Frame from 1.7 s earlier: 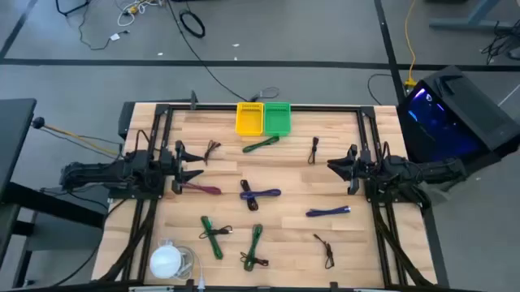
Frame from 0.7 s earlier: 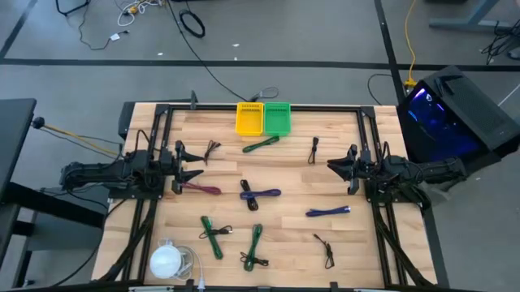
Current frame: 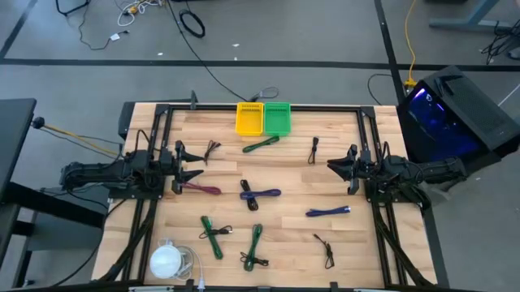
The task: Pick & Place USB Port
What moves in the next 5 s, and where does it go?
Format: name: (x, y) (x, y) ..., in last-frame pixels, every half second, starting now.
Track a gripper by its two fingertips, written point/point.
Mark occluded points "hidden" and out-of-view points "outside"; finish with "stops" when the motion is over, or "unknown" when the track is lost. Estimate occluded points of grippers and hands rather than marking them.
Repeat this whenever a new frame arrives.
black USB cable: (314, 150) (314, 150) (314, 150) (314, 150) (314, 150) (314, 150) (314, 150) (314, 150) (314, 150) (310, 150) (301, 145)
robot's right gripper: (327, 165)/(327, 162) (327, 165)/(327, 162) (337, 152)/(336, 149) (352, 135)/(353, 131) (331, 117)/(335, 114) (311, 136)/(312, 135) (301, 150)/(308, 145) (309, 149)/(316, 145) (311, 152)/(318, 148) (306, 158)/(312, 154) (304, 144)/(304, 144)

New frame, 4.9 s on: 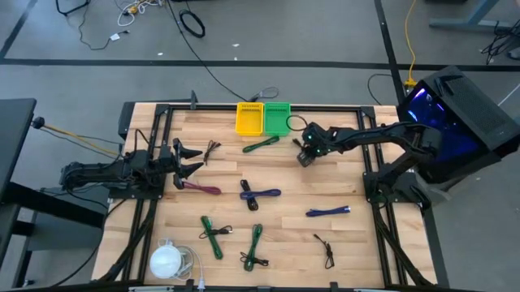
black USB cable: (303, 148) (297, 134) (290, 120) (285, 109) (283, 111) (279, 122) stops
robot's right gripper: (305, 151)/(306, 151) (293, 123)/(293, 123) (284, 121)/(284, 121) (285, 113)/(285, 113) (282, 114)/(283, 113) (272, 115)/(277, 112) (261, 151)/(262, 146) (259, 156)/(260, 148) (250, 156)/(252, 147) stops

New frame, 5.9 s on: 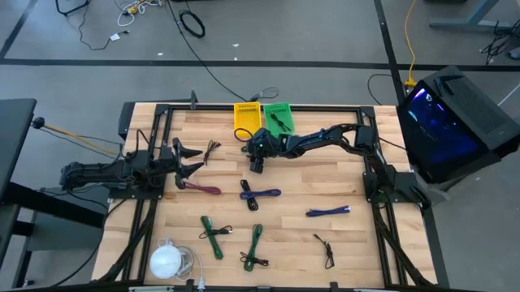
green USB cable: (259, 148) (258, 152) (254, 149) (257, 138) (266, 133) (264, 128) (262, 124) (258, 119) (245, 112) stops
robot's left gripper: (203, 153)/(204, 164) (202, 151)/(203, 161) (200, 146)/(200, 157) (218, 136)/(220, 148) (255, 129)/(257, 142) (274, 128)/(274, 141) (274, 129)/(274, 131) (261, 113)/(262, 114) (242, 107)/(243, 108) (247, 111)/(248, 112) (247, 108)/(251, 111)
robot's right gripper: (247, 156)/(250, 147) (248, 155)/(248, 155) (242, 144)/(242, 144) (246, 140)/(246, 140) (262, 129)/(262, 129) (261, 130)/(261, 130) (263, 127)/(263, 126) (291, 115)/(294, 108) (288, 124)/(290, 118) (285, 125)/(287, 119) (281, 124)/(283, 118)

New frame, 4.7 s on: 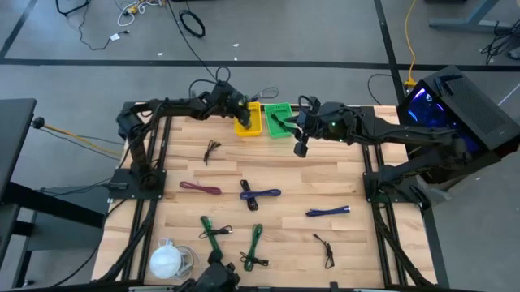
black USB cable: (211, 150) (211, 150) (211, 150) (211, 150) (211, 150) (212, 151) (222, 140) (237, 133) (253, 132) (255, 133) (258, 131)
robot's left gripper: (249, 112)/(250, 112) (247, 106)/(253, 110) (229, 116)/(235, 122) (212, 144)/(217, 151) (205, 148)/(212, 154) (211, 155)/(213, 156) (217, 147)/(218, 148) (241, 130)/(241, 132) (257, 132)/(257, 133) stops
robot's right gripper: (282, 126)/(284, 120) (282, 121)/(284, 116) (285, 123)/(287, 117) (284, 123)/(286, 118) (283, 125)/(285, 120) (283, 125)/(285, 119) (284, 126)/(286, 121) (265, 130)/(266, 124) (259, 131)/(260, 124) (255, 131)/(256, 124) (258, 125)/(258, 125)

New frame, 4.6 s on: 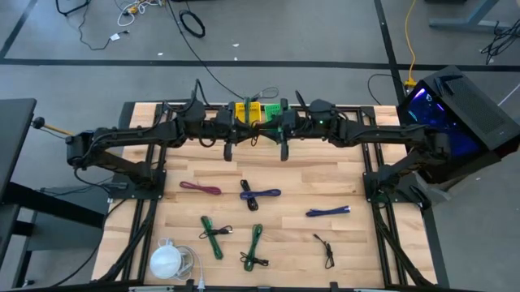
black USB cable: (255, 133) (258, 131) (274, 114) (277, 109) (281, 113) (278, 116) stops
robot's left gripper: (259, 133)/(259, 135) (258, 131)/(258, 137) (244, 131)/(245, 136) (237, 134)/(238, 139) (236, 135)/(237, 140) (236, 135)/(237, 140) (234, 135)/(235, 140) stops
robot's right gripper: (255, 130)/(255, 127) (259, 124)/(259, 124) (273, 112)/(273, 112) (275, 108)/(275, 108) (279, 111)/(279, 111) (282, 114)/(285, 112) (281, 132)/(284, 127) (306, 187)/(307, 181) (324, 210)/(328, 201) (327, 217)/(331, 208) (328, 210)/(328, 210)

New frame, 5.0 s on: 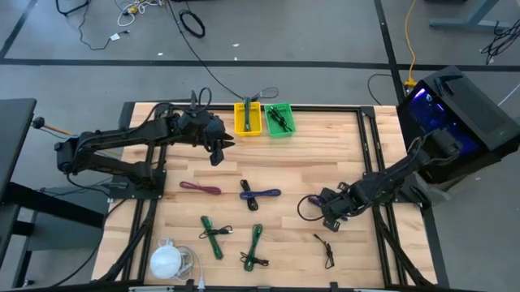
blue USB cable: (327, 208) (304, 177) (279, 155) (264, 144) (256, 139) (256, 138) (256, 137) (255, 135) (251, 119) (246, 110) (242, 110)
robot's left gripper: (233, 139)/(234, 144) (238, 138)/(239, 143) (248, 129)/(246, 135) (249, 135)/(247, 142) (255, 135)/(253, 145) (257, 135)/(254, 148) (260, 133)/(259, 138) (260, 134)/(260, 136) (255, 111)/(255, 112) (252, 102)/(252, 103) (246, 105)/(246, 106)
robot's right gripper: (328, 210)/(328, 210) (308, 180)/(308, 180) (279, 154)/(279, 153) (259, 147)/(259, 147) (255, 145)/(255, 145) (255, 139)/(255, 138) (255, 140)/(255, 139) (255, 144)/(255, 139) (258, 150)/(260, 139) (260, 168)/(261, 156) (261, 172)/(262, 160)

